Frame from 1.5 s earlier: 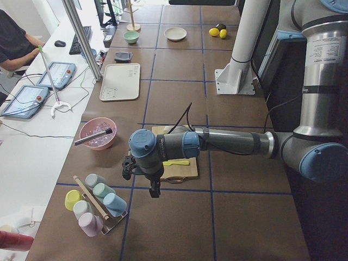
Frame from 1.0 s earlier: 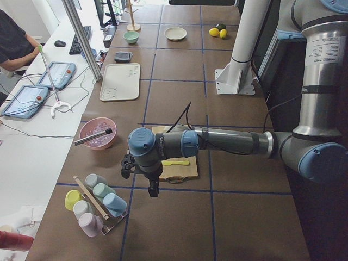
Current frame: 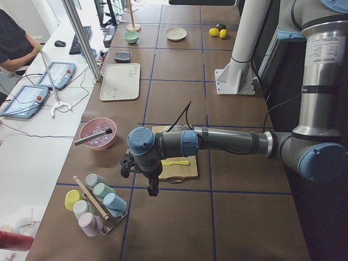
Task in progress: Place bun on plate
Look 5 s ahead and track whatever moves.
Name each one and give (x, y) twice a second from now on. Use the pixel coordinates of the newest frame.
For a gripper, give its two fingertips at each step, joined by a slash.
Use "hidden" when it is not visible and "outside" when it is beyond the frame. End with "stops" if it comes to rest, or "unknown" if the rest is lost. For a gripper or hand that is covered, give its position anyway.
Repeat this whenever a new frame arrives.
cream round plate: (175, 34) (175, 34) (175, 34) (175, 34) (175, 34) (175, 33) (175, 31) (174, 28) (173, 26) (166, 28) (166, 51)
robot's right gripper: (170, 5)/(170, 1) (169, 13)/(170, 8) (173, 21)/(173, 17) (176, 26)/(177, 22) (178, 30)/(179, 25) (178, 31)/(178, 26) (177, 31)/(178, 29) (177, 29)/(177, 29) (174, 21)/(174, 21) (166, 28)/(166, 28) (168, 51)/(168, 51)

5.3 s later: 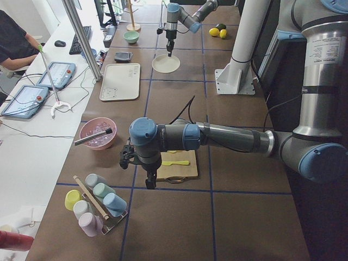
cream round plate: (166, 64) (167, 69) (168, 75) (169, 78) stops
robot's left gripper: (154, 186)/(157, 166) (154, 186)/(157, 166) (153, 186)/(156, 166) (152, 180)/(155, 161) (155, 148)/(158, 131) (167, 129)/(168, 116) (167, 133)/(167, 121) (167, 135)/(168, 124) (169, 136)/(169, 124) (168, 136)/(169, 125) (169, 135)/(169, 128)
robot's right gripper: (170, 61)/(170, 61) (172, 69)/(172, 69) (172, 70)/(172, 70) (169, 69)/(172, 66) (164, 58)/(168, 55) (161, 43)/(163, 37) (159, 29)/(159, 23) (158, 17)/(158, 11) (159, 14)/(158, 7) stops

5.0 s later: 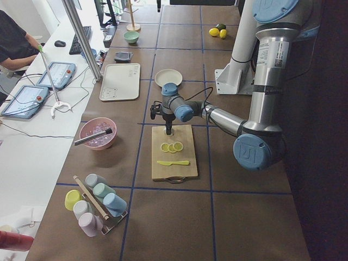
small white bun: (169, 131) (169, 131) (168, 128) (164, 121) (161, 101) (163, 86) (165, 77) (169, 76) (171, 77) stops
robot's left gripper: (169, 135)/(169, 128) (169, 134)/(169, 129) (168, 131)/(169, 128) (164, 122)/(165, 119) (161, 102)/(160, 99) (164, 84)/(163, 81) (167, 76)/(167, 74) (170, 78)/(169, 76) (172, 79)/(172, 77) (172, 80)/(171, 75) (172, 80)/(171, 72)
robot's right gripper: (159, 13)/(158, 7) (159, 13)/(158, 7) (159, 13)/(158, 7) (160, 12)/(159, 6) (161, 11)/(160, 5) (166, 6)/(165, 0) (169, 3)/outside stops

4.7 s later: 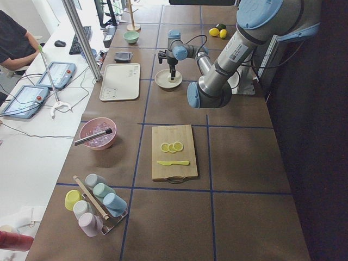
robot's left gripper: (172, 81)/(171, 74) (170, 78)/(169, 71) (162, 84)/(163, 75) (149, 99)/(152, 89) (136, 128)/(142, 116) (138, 171)/(146, 153) (150, 191)/(156, 172) (152, 193)/(157, 173) (153, 196)/(157, 176) stops

